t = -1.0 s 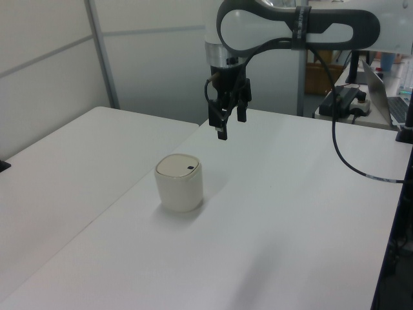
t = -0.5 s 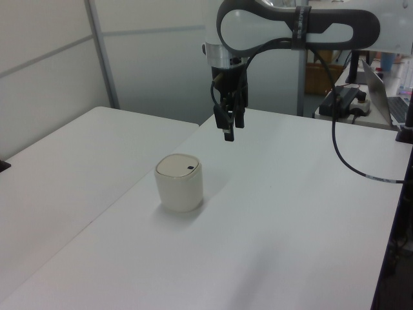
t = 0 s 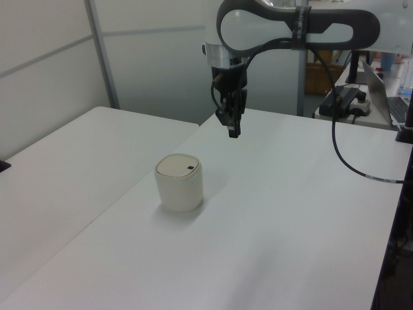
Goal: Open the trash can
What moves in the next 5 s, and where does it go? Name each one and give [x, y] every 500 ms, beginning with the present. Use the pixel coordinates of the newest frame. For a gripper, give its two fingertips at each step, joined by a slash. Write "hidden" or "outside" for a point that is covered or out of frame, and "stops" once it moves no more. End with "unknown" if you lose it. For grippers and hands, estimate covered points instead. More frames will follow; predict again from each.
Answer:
gripper: [236, 134]/[234, 137] [229, 137]/[229, 137] [206, 146]/[206, 146] [195, 157]/[195, 157] [187, 154]/[187, 154] [186, 161]/[186, 162] [189, 167]/[188, 167] [184, 150]/[184, 151] [194, 131]/[194, 131] [220, 136]/[220, 136] [229, 128]/[223, 133]

